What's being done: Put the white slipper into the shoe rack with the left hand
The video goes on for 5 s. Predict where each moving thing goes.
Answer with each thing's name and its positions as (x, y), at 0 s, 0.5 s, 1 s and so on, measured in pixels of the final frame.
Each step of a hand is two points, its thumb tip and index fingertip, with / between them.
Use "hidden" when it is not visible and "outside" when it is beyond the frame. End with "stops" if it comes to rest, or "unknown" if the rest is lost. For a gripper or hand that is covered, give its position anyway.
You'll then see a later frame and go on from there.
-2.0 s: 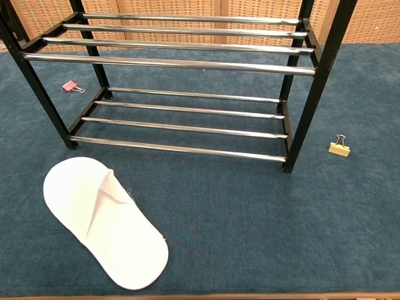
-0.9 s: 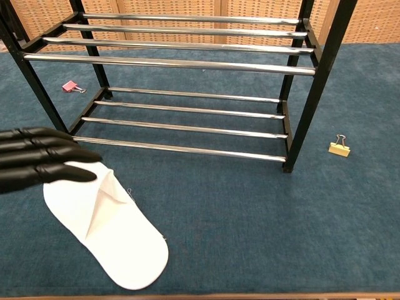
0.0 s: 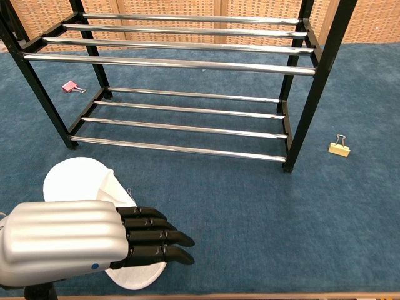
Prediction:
white slipper: (105, 222) (105, 222) (104, 223) (93, 224) (90, 223) (89, 223) (89, 223) (83, 220) (60, 213) (48, 209) (48, 209)
silver and black robot hand: (72, 299)/(193, 261) (75, 299)/(191, 261) (68, 299)/(184, 273) (37, 299)/(157, 287) (6, 299)/(111, 298) (22, 299)/(138, 277) (34, 299)/(158, 299) (22, 299)/(142, 294) (0, 299)/(85, 295) (12, 276)/(74, 242) (43, 215)/(107, 131)

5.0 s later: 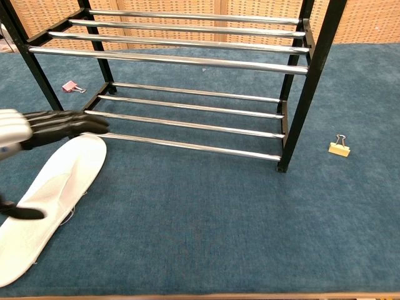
white slipper: (48, 209) (48, 209) (48, 209) (46, 209) (45, 209) (45, 209) (45, 209) (36, 217) (38, 206) (64, 185) (87, 172)
silver and black robot hand: (43, 215)/(107, 131) (73, 203)/(124, 134) (68, 197)/(113, 137) (63, 194)/(104, 142) (50, 192)/(92, 144) (42, 194)/(88, 148) (60, 182)/(91, 160) (56, 172)/(60, 181) (55, 166)/(61, 175) (84, 148)/(89, 157) (109, 137)/(112, 147)

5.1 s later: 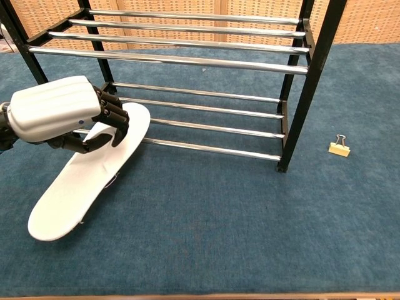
white slipper: (89, 171) (111, 152) (120, 149) (133, 136) (147, 127) (154, 122) stops
silver and black robot hand: (111, 136)/(114, 146) (129, 116)/(133, 126) (142, 115)/(144, 124) (153, 102)/(154, 112) (165, 93)/(167, 103) (171, 91)/(176, 98) (171, 100)/(184, 96) (170, 109)/(187, 100) (176, 127)/(196, 117) (150, 162)/(178, 148) (54, 175)/(79, 152)

